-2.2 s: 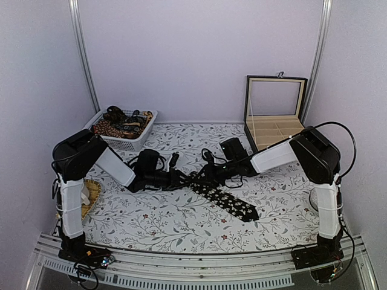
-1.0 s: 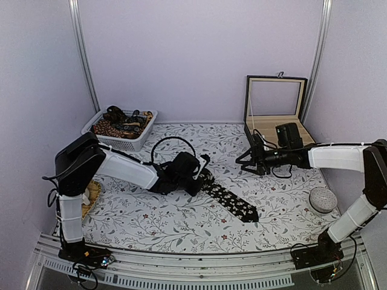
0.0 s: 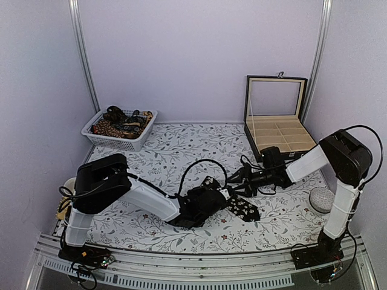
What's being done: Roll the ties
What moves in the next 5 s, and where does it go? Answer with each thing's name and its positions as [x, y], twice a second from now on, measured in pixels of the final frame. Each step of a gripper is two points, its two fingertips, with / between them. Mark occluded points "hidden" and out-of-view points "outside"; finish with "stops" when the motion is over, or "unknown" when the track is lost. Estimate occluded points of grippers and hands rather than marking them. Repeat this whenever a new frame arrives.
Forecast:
robot's left gripper: [205, 189]/[206, 192] [207, 190]/[208, 193] [207, 190]/[208, 193] [205, 190]/[210, 202] [188, 181]/[202, 199] [184, 188]/[201, 191] [186, 181]/[201, 192] [182, 185]/[196, 201] [187, 182]/[202, 198] [191, 181]/[204, 195] [183, 179]/[200, 191]
robot's right gripper: [225, 181]/[231, 191] [214, 179]/[218, 189] [210, 184]/[214, 192] [209, 187]/[212, 193] [208, 187]/[211, 193] stops

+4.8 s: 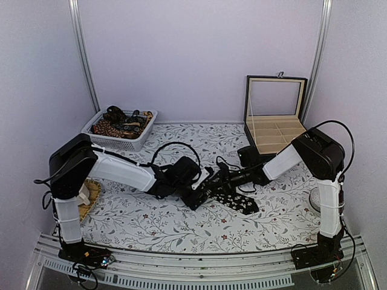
black floral tie: [229, 197] [227, 196] [226, 196] [226, 196] [227, 196] [228, 196] [229, 195] [225, 188] [223, 186] [221, 186] [219, 185]
robot's left gripper: [190, 184]/[205, 200] [187, 182]/[203, 184] [197, 189]/[208, 187] [200, 189]/[208, 186] [201, 189]/[209, 187] [202, 190]/[206, 189] [201, 188]/[205, 188] [197, 182]/[201, 183] [194, 180]/[197, 181] [188, 179]/[196, 181] [185, 176]/[196, 178]
robot's right gripper: [206, 186]/[209, 191] [206, 186]/[209, 191] [206, 186]/[208, 191] [205, 185]/[208, 190] [205, 185]/[208, 190] [205, 185]/[208, 190] [207, 182]/[213, 190] [222, 183]/[231, 188] [229, 187]/[235, 189] [220, 191]/[228, 193] [211, 161]/[220, 161]

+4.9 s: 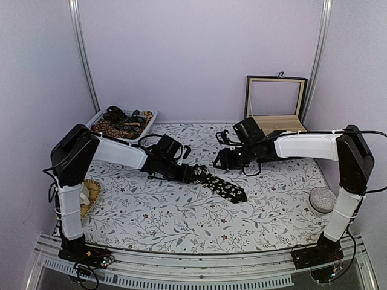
black floral tie: [219, 185] [219, 185] [219, 185] [218, 184] [218, 184] [217, 183] [215, 182] [215, 183] [216, 185] [215, 185] [210, 185]
robot's left gripper: [184, 177]/[196, 179] [186, 176]/[197, 178] [188, 174]/[198, 175] [188, 174]/[197, 174] [187, 177]/[196, 178] [185, 178]/[196, 178] [180, 168]/[195, 171] [187, 173]/[198, 178] [190, 176]/[197, 179] [190, 179]/[194, 179] [185, 177]/[189, 177]
robot's right gripper: [213, 166]/[223, 166] [206, 167]/[215, 168] [203, 166]/[208, 168] [199, 168]/[203, 170] [194, 167]/[198, 169] [193, 169]/[197, 171] [193, 169]/[196, 171] [191, 170]/[194, 172] [190, 171]/[192, 173] [191, 171]/[195, 175] [221, 173]/[229, 177]

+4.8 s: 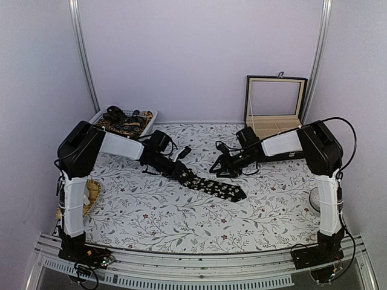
black floral tie: [212, 186] [205, 182] [208, 183] [210, 184] [211, 185] [213, 185] [213, 185] [213, 185] stops
robot's left gripper: [188, 179]/[191, 179] [182, 173]/[186, 174] [185, 169]/[190, 173] [189, 170]/[193, 176] [188, 171]/[195, 179] [187, 168]/[196, 179] [187, 164]/[200, 180] [192, 159]/[206, 175] [202, 148]/[223, 163] [173, 153]/[184, 157] [176, 162]/[185, 164]
robot's right gripper: [211, 171]/[218, 175] [226, 183]/[231, 184] [225, 187]/[230, 187] [226, 189]/[231, 190] [226, 190]/[233, 191] [226, 189]/[234, 191] [226, 188]/[234, 190] [226, 186]/[234, 188] [225, 183]/[237, 187] [208, 157]/[218, 164] [196, 162]/[206, 170]

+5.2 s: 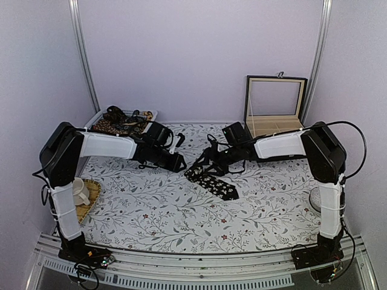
robot's left gripper: [178, 165]/[186, 167] [184, 172]/[190, 174] [185, 171]/[193, 174] [185, 157]/[199, 168] [198, 164]/[196, 183] [201, 157]/[194, 176] [204, 166]/[194, 184] [203, 171]/[198, 181] [198, 178]/[197, 187] [195, 177]/[198, 185] [194, 177]/[197, 186]
robot's right gripper: [194, 164]/[204, 172] [194, 165]/[203, 173] [198, 168]/[207, 174] [201, 169]/[207, 173] [206, 171]/[211, 175] [205, 172]/[211, 175] [205, 172]/[211, 175] [205, 172]/[211, 176] [208, 172]/[219, 176] [211, 174]/[220, 179] [205, 175]/[213, 182]

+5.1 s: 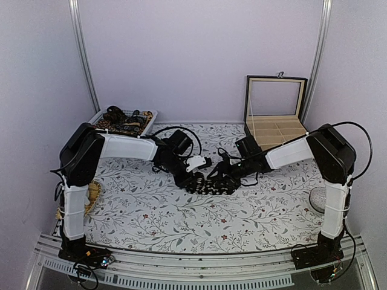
robot's left gripper: [193, 179]/[196, 188] [190, 182]/[192, 190] [189, 183]/[191, 191] [189, 183]/[191, 191] [188, 184]/[191, 191] [188, 184]/[190, 192] [187, 183]/[191, 194] [183, 161]/[193, 179] [161, 184]/[177, 186] [175, 187]/[188, 182] [183, 190]/[193, 183]
robot's right gripper: [208, 178]/[216, 185] [215, 178]/[222, 185] [211, 179]/[219, 184] [210, 178]/[218, 184] [207, 170]/[213, 176] [197, 179]/[202, 185] [196, 183]/[200, 188] [197, 185]/[200, 188] [197, 185]/[201, 188] stops

